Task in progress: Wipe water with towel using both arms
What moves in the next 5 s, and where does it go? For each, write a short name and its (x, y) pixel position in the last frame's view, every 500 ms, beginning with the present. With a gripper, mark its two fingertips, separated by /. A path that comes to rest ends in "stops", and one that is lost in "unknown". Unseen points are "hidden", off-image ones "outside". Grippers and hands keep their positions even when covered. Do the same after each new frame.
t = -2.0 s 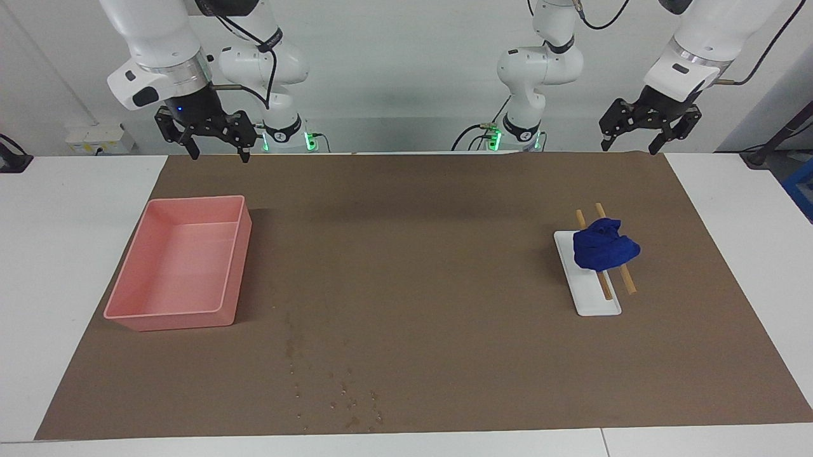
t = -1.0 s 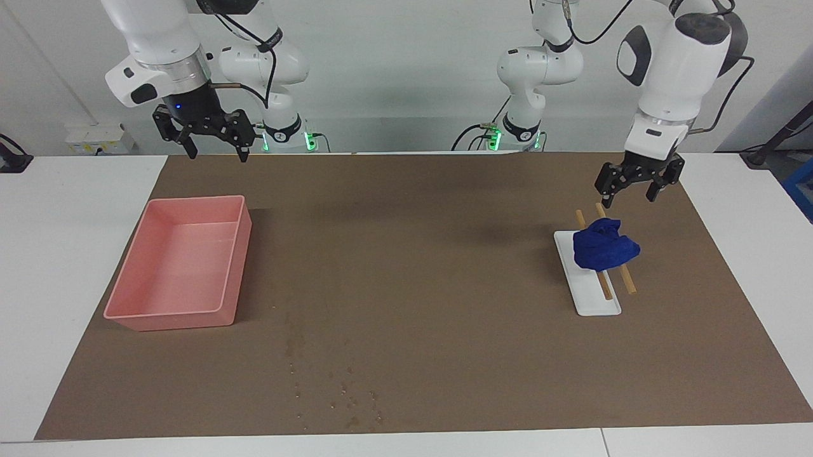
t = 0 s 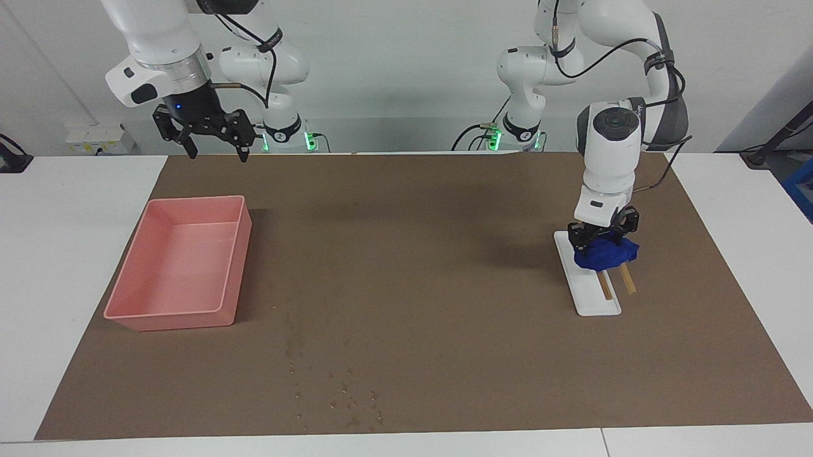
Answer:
blue towel: (605, 249) (602, 246) (572, 228) (505, 203) (436, 189) (403, 184) (396, 182) (398, 183) (398, 185) (378, 202) (311, 249)
robot's left gripper: (584, 254)/(615, 245) (595, 249)/(604, 246) (577, 224)/(583, 222) (524, 193)/(525, 190) (449, 183)/(448, 178) (418, 175)/(417, 170) (410, 166)/(410, 162) (413, 163)/(412, 159) (413, 163)/(413, 159) (429, 177)/(431, 165) (489, 199)/(509, 189)
robot's right gripper: (196, 155)/(243, 158) (196, 155)/(243, 158) (197, 155)/(244, 158) (241, 150)/(281, 158) (313, 149)/(340, 163) (365, 148)/(386, 166) (383, 161)/(402, 179) (391, 173)/(399, 181) (392, 176)/(396, 180) (371, 189)/(376, 193) (302, 230)/(310, 232)

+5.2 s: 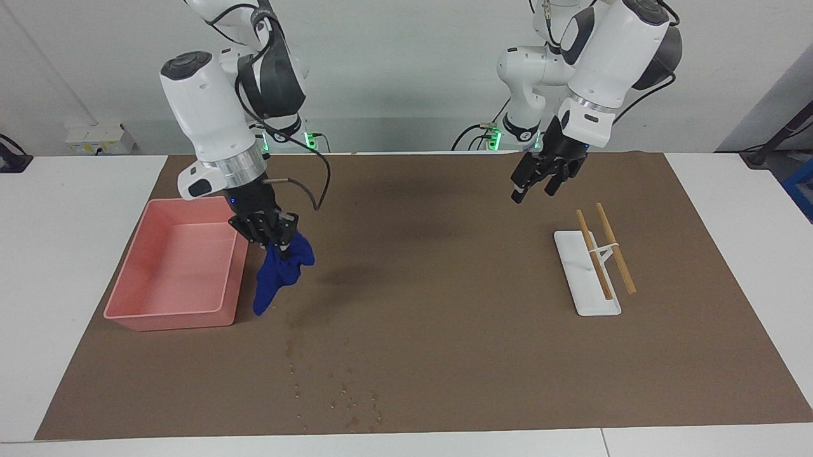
blue towel: (282, 269) (282, 353) (286, 366) (284, 356) (279, 330) (274, 297) (273, 268) (275, 238) (275, 210) (264, 190) (222, 191)
robot's left gripper: (517, 201)/(548, 194) (577, 180)/(619, 180) (586, 169)/(630, 171) stops
robot's right gripper: (276, 259)/(285, 260) (276, 340)/(285, 339) (286, 354)/(294, 354) (284, 344)/(292, 343) (268, 311)/(276, 312) (266, 282)/(273, 283) (265, 257)/(272, 258) (269, 222)/(276, 223) (265, 198)/(272, 200) (251, 174)/(258, 176) (203, 174)/(212, 175)

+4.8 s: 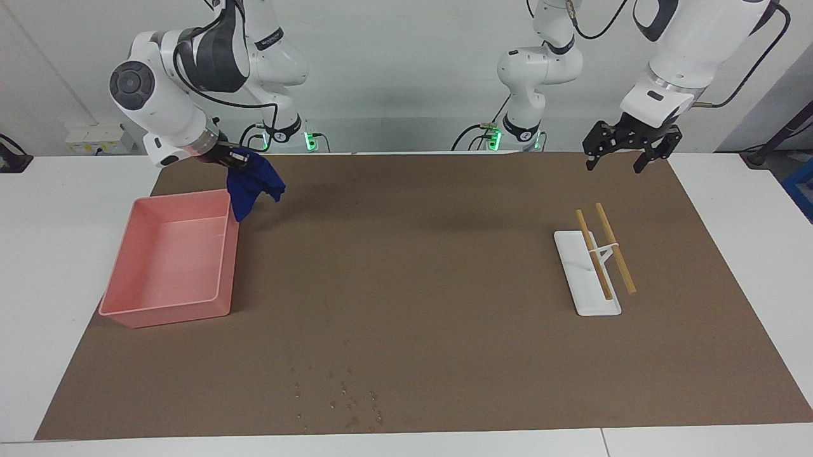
blue towel: (253, 182) (182, 203) (177, 219) (186, 233) (201, 245) stops
robot's right gripper: (234, 168)/(242, 170) (161, 189)/(170, 190) (147, 214)/(156, 215) (157, 210)/(179, 216) (161, 186)/(204, 193) (205, 171)/(251, 176) (198, 171)/(246, 176) (193, 165)/(241, 169) (200, 163)/(246, 167) (199, 160)/(244, 164) (196, 166)/(242, 168)

